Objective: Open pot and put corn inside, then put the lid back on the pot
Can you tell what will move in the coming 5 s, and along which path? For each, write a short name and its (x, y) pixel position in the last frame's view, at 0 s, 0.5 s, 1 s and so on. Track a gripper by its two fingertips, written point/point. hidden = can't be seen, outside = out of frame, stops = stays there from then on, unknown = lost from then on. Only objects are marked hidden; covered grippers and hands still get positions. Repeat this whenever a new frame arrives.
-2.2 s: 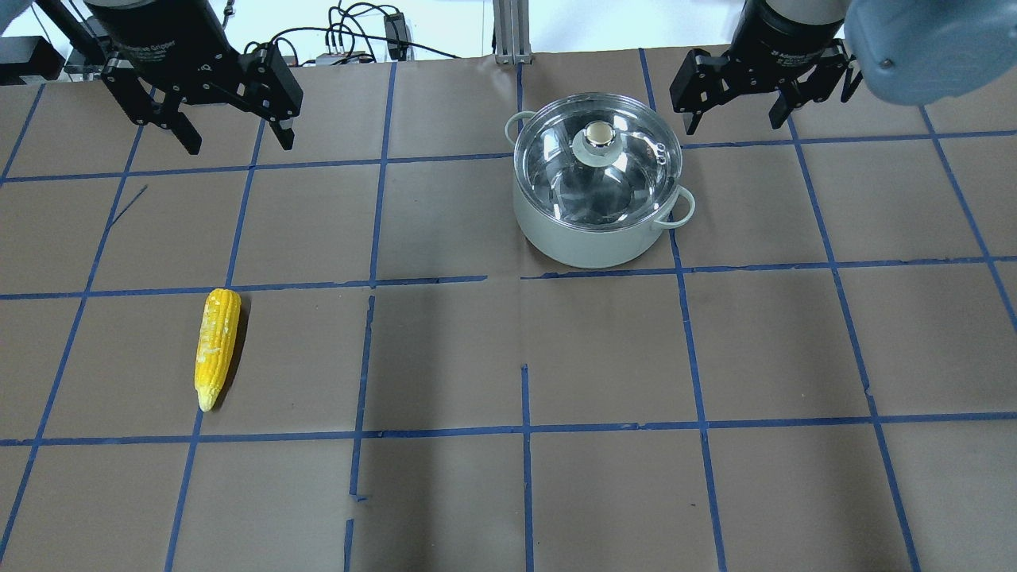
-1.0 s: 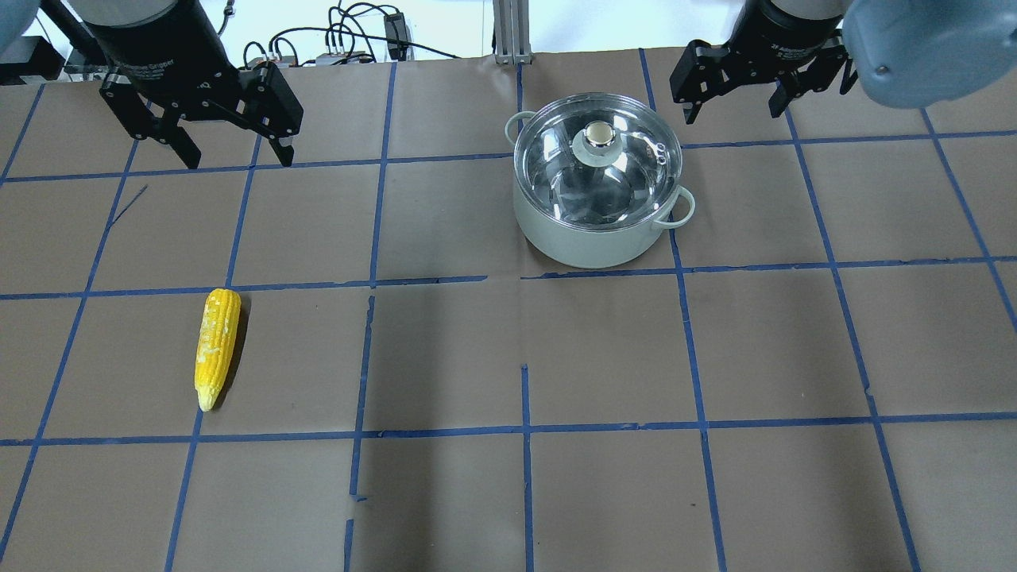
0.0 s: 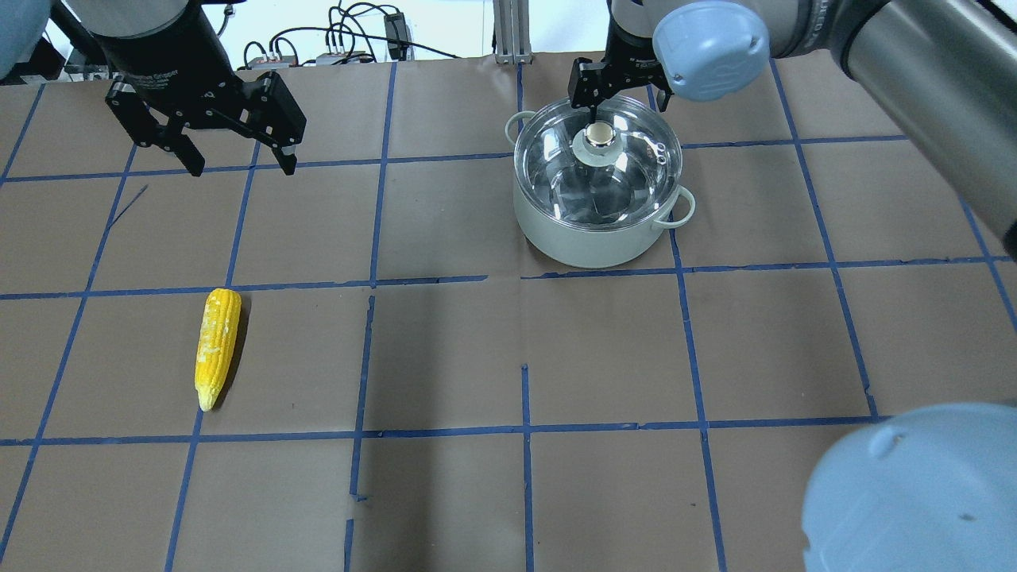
glass pot lid: (597, 159) (597, 159) (597, 159) (597, 159) (599, 159) (614, 155) (654, 144) (735, 168) (767, 180) (784, 187) (785, 195)
robot's left gripper: (204, 171)/(289, 169) (204, 172)/(288, 171) (203, 172)/(287, 171) (203, 172)/(287, 171) (203, 172)/(287, 171) (198, 167)/(282, 167) (193, 195)/(268, 196) (187, 253)/(249, 258) (172, 297)/(227, 302) (192, 316)/(242, 319) (212, 329)/(242, 331)
robot's right gripper: (594, 119)/(658, 109) (576, 134)/(638, 123) (571, 138)/(633, 127) (573, 143)/(628, 134) (583, 143)/(618, 137) (593, 135)/(627, 129) (631, 120)/(670, 113) (720, 146)/(762, 138) (765, 157)/(810, 150) (767, 167)/(811, 160) (767, 173)/(811, 166)

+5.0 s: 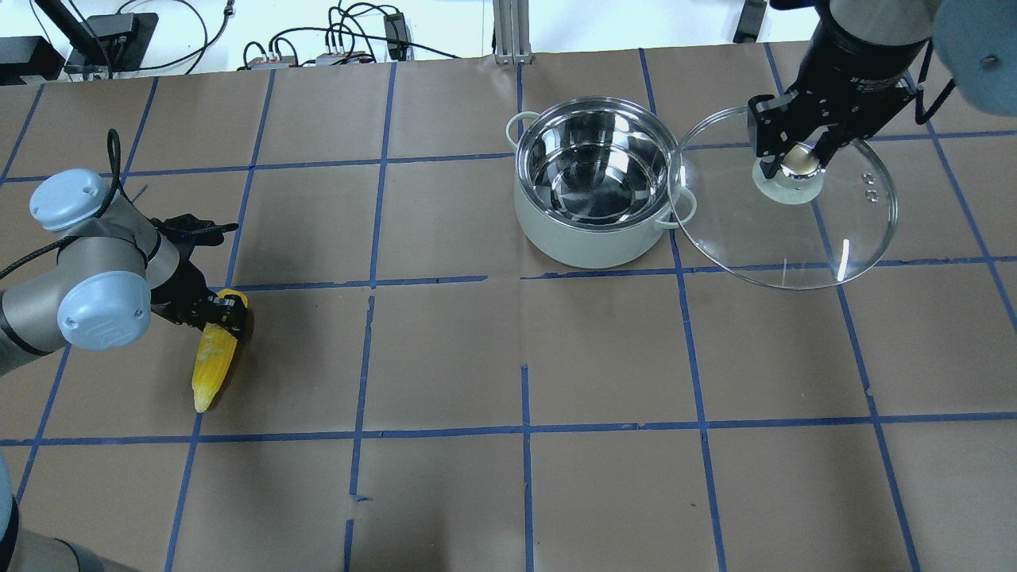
glass pot lid: (785, 195) (785, 196) (792, 197) (815, 198) (834, 196) (837, 195) (837, 195) (804, 187) (715, 163) (630, 139) (607, 150)
yellow corn cob: (216, 350) (227, 328) (299, 267) (412, 198) (516, 164) (570, 160) (579, 173) stops
robot's left gripper: (210, 329)/(244, 331) (228, 310)/(245, 311) (295, 240)/(314, 240) (409, 171)/(428, 169) (516, 135)/(534, 132) (558, 135)/(577, 132) (548, 154)/(595, 148) (502, 148)/(561, 147) (393, 154)/(458, 156) (258, 168)/(334, 169) (211, 160)/(293, 163)
robot's right gripper: (767, 172)/(811, 166) (767, 172)/(811, 166) (770, 176)/(813, 169) (803, 175)/(846, 170) (821, 173)/(865, 168) (825, 172)/(869, 168) (825, 173)/(869, 168) (809, 168)/(853, 164) (691, 137)/(731, 132) (608, 114)/(644, 107) (588, 127)/(621, 119)

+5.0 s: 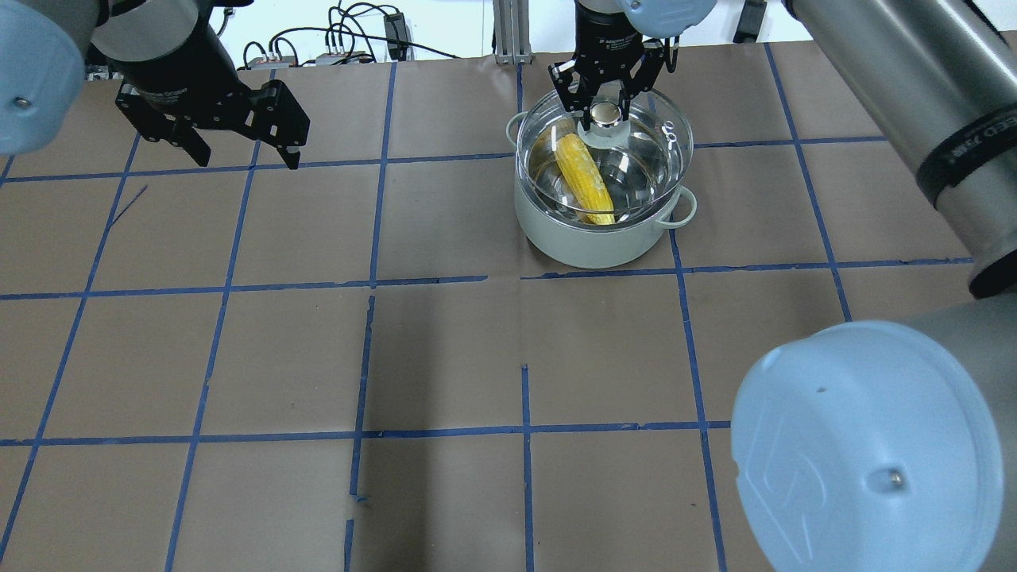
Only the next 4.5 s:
robot's right gripper: (588, 126)/(622, 118) (586, 136)/(619, 128) (585, 139)/(618, 131) (584, 139)/(616, 131) (581, 139)/(613, 131) (576, 136)/(615, 126) (586, 126)/(636, 114) (659, 145)/(722, 135) (711, 163)/(793, 153) (710, 167)/(794, 164)

